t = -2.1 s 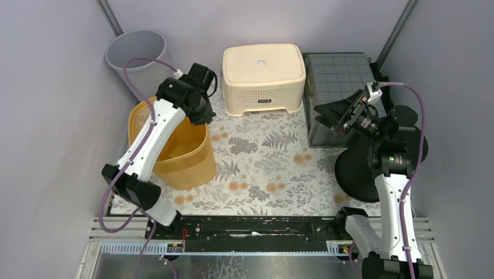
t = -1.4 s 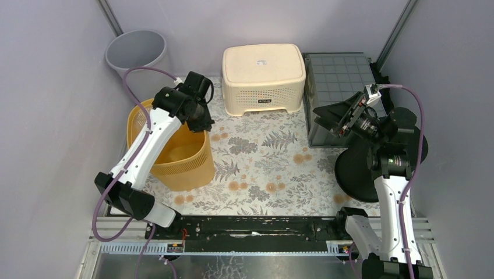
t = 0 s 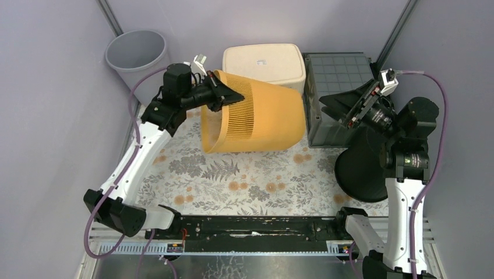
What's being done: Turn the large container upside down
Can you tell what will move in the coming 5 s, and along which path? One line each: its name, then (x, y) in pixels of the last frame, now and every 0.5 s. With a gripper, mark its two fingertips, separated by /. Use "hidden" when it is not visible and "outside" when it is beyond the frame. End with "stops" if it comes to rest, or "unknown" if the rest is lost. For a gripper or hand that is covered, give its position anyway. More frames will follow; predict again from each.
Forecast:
yellow plastic bin: (252, 113) (284, 77) (310, 87) (309, 99) (306, 108) (303, 118) (302, 125) (299, 126) (294, 126) stops
dark grey crate: (343, 100) (343, 100) (343, 100) (343, 100) (343, 100) (347, 101) (351, 102) stops
robot's left gripper: (245, 97)/(245, 97) (251, 67)/(251, 66) (274, 79)/(273, 79) (273, 102)/(273, 102) (276, 105)/(271, 101) (271, 124)/(267, 118) (268, 135)/(268, 129) (267, 134)/(269, 128) (257, 137)/(265, 129) (242, 157)/(254, 148) (232, 131)/(247, 122)
robot's right gripper: (322, 97)/(323, 107) (326, 89)/(329, 99) (334, 79)/(336, 88) (331, 85)/(334, 94) (329, 88)/(332, 98) (326, 92)/(330, 103) (323, 98)/(327, 109) (322, 99)/(327, 110) (321, 99)/(325, 111) (319, 101)/(323, 113) (320, 96)/(323, 109)

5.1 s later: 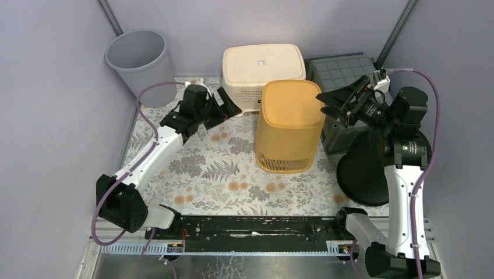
light grey round bin: (143, 68) (143, 68) (143, 68) (143, 68) (143, 68) (143, 68) (143, 68) (141, 68) (134, 72) (131, 84) (147, 98)
robot's left gripper: (225, 119)/(242, 109) (192, 69)/(211, 56) (154, 65)/(172, 51) (136, 69)/(155, 56) (143, 68)/(163, 59) (140, 46)/(162, 37) (148, 60)/(167, 52) (147, 61)/(166, 53) (155, 68)/(162, 65) (157, 70)/(158, 70) (164, 80)/(165, 80)
robot's right gripper: (319, 95)/(322, 107) (307, 95)/(311, 107) (293, 98)/(299, 108) (276, 103)/(284, 112) (271, 106)/(280, 115) (269, 107)/(278, 116) (267, 106)/(276, 115) (265, 106)/(273, 113) (264, 106)/(271, 114) (264, 109)/(272, 117) (273, 118)/(281, 125)

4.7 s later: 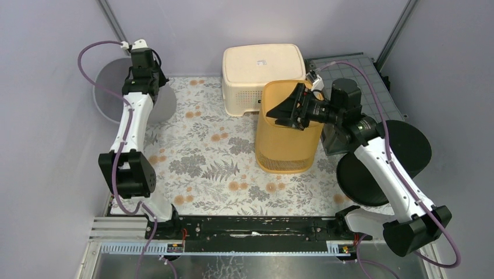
light grey round bin: (134, 91) (160, 104) (179, 89) (186, 82) (194, 79) (202, 88) (207, 111) (207, 119) (209, 122) (209, 123) (214, 125)
robot's left gripper: (160, 75)/(161, 75) (165, 78)/(166, 78) (168, 65)/(168, 64) (160, 57)/(160, 56) (165, 67)/(165, 67) (168, 89)/(167, 89) (172, 120)/(171, 120) (174, 128)/(174, 128) (177, 129)/(177, 129) (178, 129)/(178, 129) (187, 130)/(185, 129)
robot's right gripper: (268, 113)/(276, 120) (276, 121)/(284, 128) (278, 123)/(286, 130) (278, 123)/(286, 130) (276, 105)/(283, 111) (269, 89)/(276, 95) (257, 72)/(264, 80) (242, 77)/(252, 84) (242, 82)/(255, 86) (229, 94)/(240, 95) (234, 90)/(236, 90)

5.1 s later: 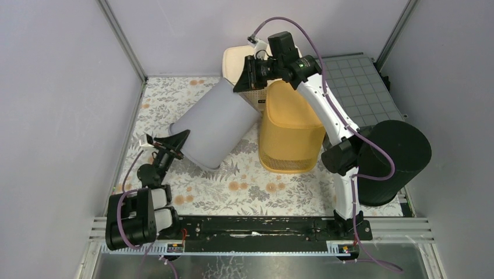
light grey round bin: (215, 126) (219, 122) (222, 119) (219, 119) (210, 121) (209, 122) (209, 122) (205, 119) (184, 105) (181, 103) (181, 101)
robot's left gripper: (193, 132)/(188, 128) (203, 137)/(197, 130) (207, 143)/(203, 136) (203, 153)/(208, 142) (197, 168)/(205, 155) (187, 153)/(198, 141) (182, 156)/(195, 144) (185, 156)/(197, 145) (186, 156)/(198, 145) (186, 156)/(198, 145) (189, 147)/(201, 134)
robot's right gripper: (233, 91)/(235, 91) (226, 91)/(228, 91) (222, 96)/(225, 95) (222, 104)/(227, 103) (220, 121)/(228, 120) (234, 119)/(246, 118) (232, 124)/(244, 124) (226, 129)/(240, 130) (190, 121)/(202, 122) (219, 102)/(235, 98) (309, 96)/(329, 102)

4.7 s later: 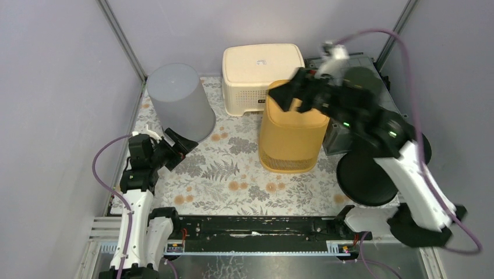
yellow plastic bin: (293, 126) (293, 126) (285, 127) (270, 127) (252, 129) (219, 126) (196, 116) (188, 109) stops
light grey round bin: (181, 103) (182, 99) (183, 96) (183, 93) (184, 91) (184, 91) (175, 81) (167, 74) stops
robot's left gripper: (187, 154)/(199, 142) (189, 135)/(200, 122) (183, 116)/(192, 102) (177, 103)/(188, 93) (182, 118)/(193, 106) (185, 111)/(193, 105) (195, 126)/(202, 118) (198, 125)/(206, 117) (199, 124)/(207, 115) (211, 131)/(220, 122) (240, 145)/(253, 140)
robot's right gripper: (267, 90)/(285, 88) (322, 98)/(342, 107) (342, 95)/(360, 108) (333, 107)/(346, 122) (284, 128)/(297, 138) (241, 147)/(255, 154) (212, 146)/(225, 152) (200, 137)/(213, 143) (233, 111)/(248, 117) (292, 115)/(313, 121) (305, 124)/(325, 131)

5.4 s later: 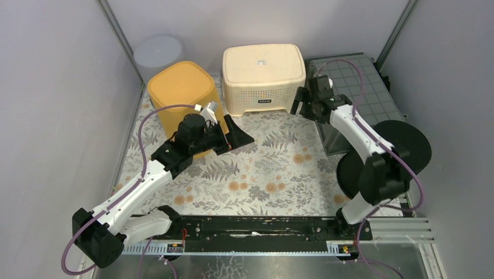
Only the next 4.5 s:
yellow plastic bin: (186, 109) (185, 105) (175, 100) (164, 104) (158, 107) (156, 107) (152, 108) stops
light grey round bin: (167, 74) (165, 73) (157, 70) (151, 69) stops
robot's left gripper: (241, 146)/(255, 140) (241, 145)/(256, 139) (231, 132)/(246, 122) (208, 149)/(221, 136) (196, 147)/(207, 132) (221, 130)/(237, 121) (199, 135)/(216, 124) (185, 139)/(202, 128) (187, 144)/(206, 137) (182, 137)/(203, 134)
robot's right gripper: (294, 112)/(313, 118) (311, 99)/(328, 107) (293, 104)/(309, 112) (290, 109)/(306, 115) (277, 115)/(293, 120) (284, 133)/(301, 137) (290, 142)/(307, 146) (290, 148)/(308, 151) (305, 147)/(327, 149) (318, 146)/(340, 149)

